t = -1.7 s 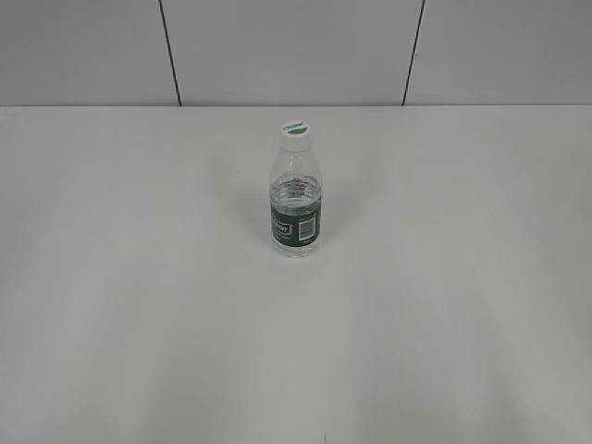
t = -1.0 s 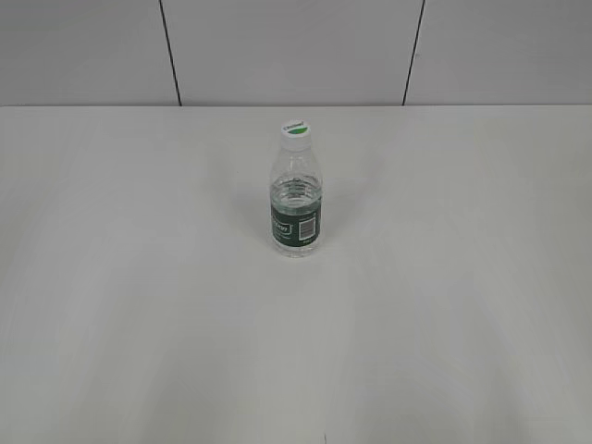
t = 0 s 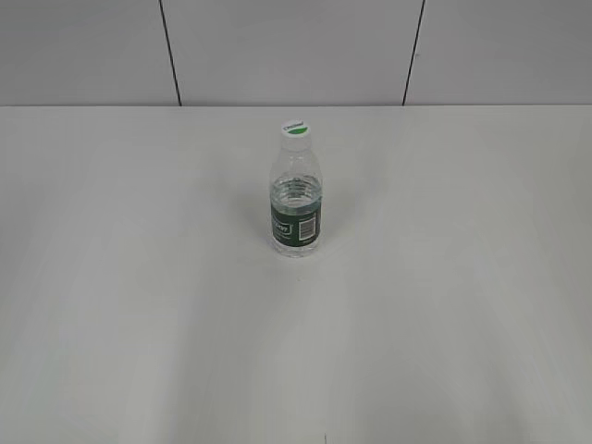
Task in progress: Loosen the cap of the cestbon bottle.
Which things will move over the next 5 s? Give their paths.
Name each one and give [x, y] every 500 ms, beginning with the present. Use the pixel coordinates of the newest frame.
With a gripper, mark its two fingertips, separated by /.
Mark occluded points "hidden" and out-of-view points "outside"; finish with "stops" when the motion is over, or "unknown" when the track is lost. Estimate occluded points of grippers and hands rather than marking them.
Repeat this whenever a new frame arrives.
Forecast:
robot's left gripper: outside outside outside/[22, 54] [103, 118]/[126, 124] [162, 123]/[169, 139] [203, 159]/[206, 175] [222, 184]/[222, 201] [225, 172]/[227, 197] [250, 186]/[251, 217] [283, 192]/[284, 223] [300, 203]/[304, 234]

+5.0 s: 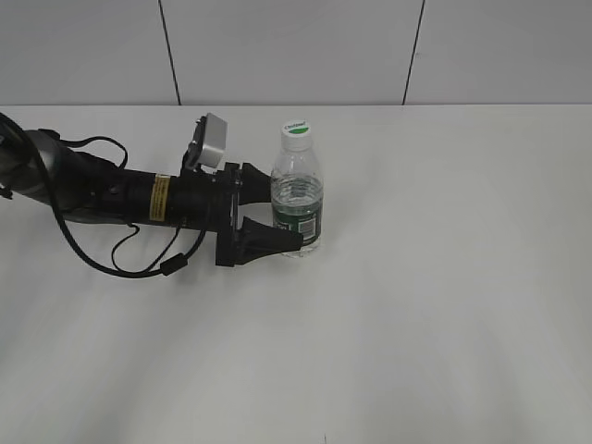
robot's left gripper: [301, 203]/[304, 235] [305, 192]/[311, 223] [314, 208]/[320, 237] [316, 211]/[321, 239] [327, 214]/[333, 242] stops
robot's right gripper: outside outside outside outside outside outside outside outside outside [444, 68]/[490, 81] [344, 113]/[387, 120]

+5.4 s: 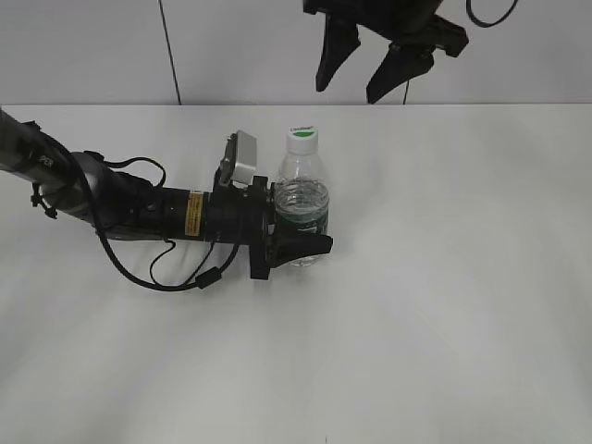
robot's right gripper: [319, 91]/[361, 100] [290, 116]/[333, 123] [284, 122]/[328, 128] [279, 124]/[323, 130] [274, 145]/[317, 147] [281, 146]/[323, 146] [279, 146]/[321, 146] [283, 147]/[312, 147] [284, 149]/[310, 145] [287, 152]/[304, 140] [291, 148]/[313, 140]

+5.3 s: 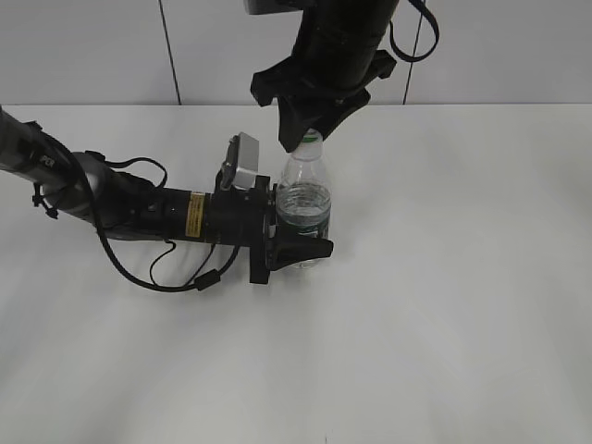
robot's right gripper: [291, 148]/[314, 140] [292, 150]/[310, 138] [295, 152]/[305, 135] [302, 154]/[303, 133] [310, 155]/[300, 133] [315, 155]/[297, 135] [315, 155]/[298, 135] [316, 158]/[294, 130] [311, 153]/[297, 120] [307, 135]/[307, 102] [289, 119]/[311, 95]

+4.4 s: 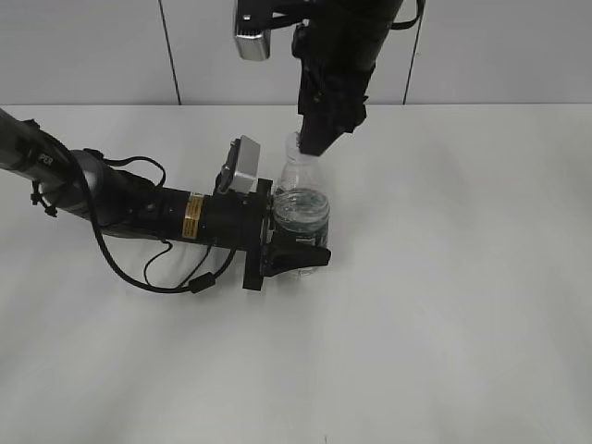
robot's right gripper: [309, 148]/[305, 116] [293, 121]/[307, 93] [287, 106]/[330, 104] [284, 117]/[328, 124] [281, 127]/[325, 135] [282, 127]/[326, 134] [287, 149]/[330, 155] [289, 147]/[325, 151] [290, 143]/[321, 146] [291, 144]/[319, 145] [295, 148]/[317, 140]

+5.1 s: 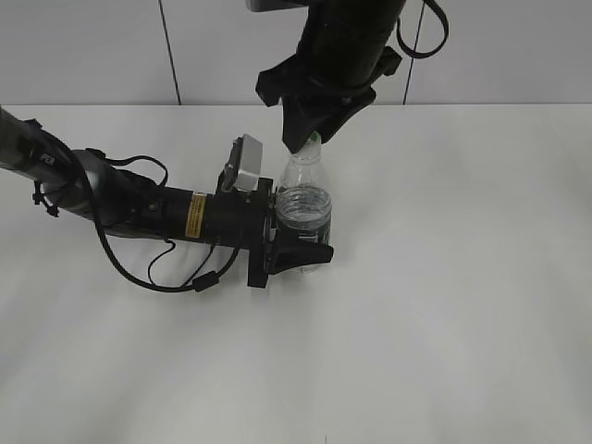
robot's right gripper: [296, 149]/[317, 140] [300, 151]/[310, 135] [306, 152]/[305, 132] [311, 150]/[300, 130] [310, 151]/[299, 130] [311, 159]/[292, 120] [278, 122]/[288, 86] [277, 94]/[325, 90] [284, 93]/[336, 98] [277, 117]/[327, 122] [279, 136]/[329, 140]

